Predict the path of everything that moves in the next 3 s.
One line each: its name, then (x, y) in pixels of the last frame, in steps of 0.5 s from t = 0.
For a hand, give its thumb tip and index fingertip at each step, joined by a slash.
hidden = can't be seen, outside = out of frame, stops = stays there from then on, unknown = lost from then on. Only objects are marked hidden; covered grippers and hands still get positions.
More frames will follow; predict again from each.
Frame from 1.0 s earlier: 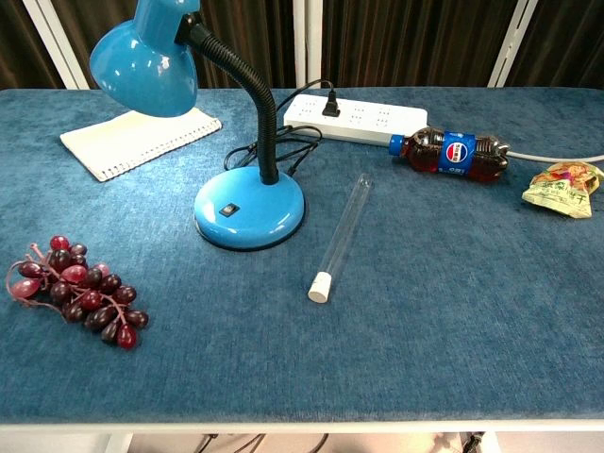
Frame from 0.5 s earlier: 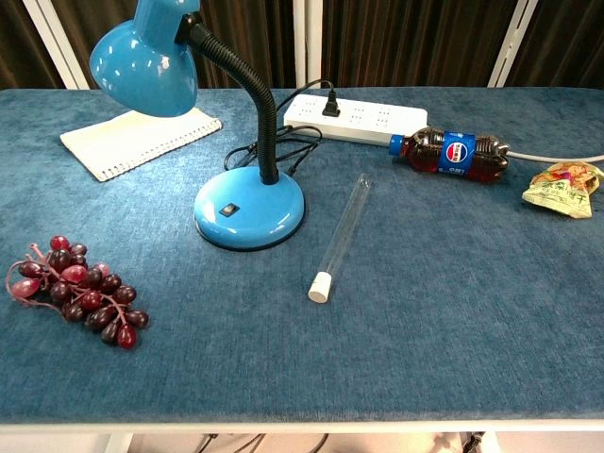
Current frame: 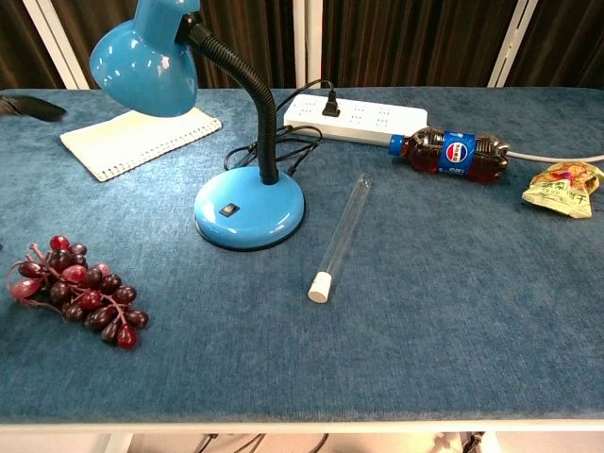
left robot hand: (0, 247)/(64, 113) (134, 299)/(209, 182) (183, 295)/(247, 199) (188, 281)/(245, 203) (187, 270)/(244, 190) (182, 249)/(239, 167) outside

